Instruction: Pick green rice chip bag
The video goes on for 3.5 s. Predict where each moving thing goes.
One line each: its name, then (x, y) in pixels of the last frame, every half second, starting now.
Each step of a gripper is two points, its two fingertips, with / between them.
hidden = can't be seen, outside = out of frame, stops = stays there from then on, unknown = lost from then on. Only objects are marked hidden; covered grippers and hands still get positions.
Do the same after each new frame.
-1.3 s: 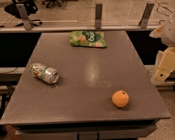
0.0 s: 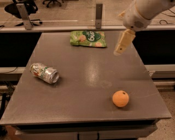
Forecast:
green rice chip bag: (88, 39) (88, 39) (88, 39) (88, 39) (87, 38) (86, 36) (86, 32) (86, 28)
robot gripper: (116, 54)/(119, 17) (104, 50)/(107, 21) (91, 45)/(95, 25) (87, 46)/(90, 29) (86, 44)/(88, 32) (85, 40)/(87, 33) (87, 34)/(88, 28) (89, 29)/(89, 24)

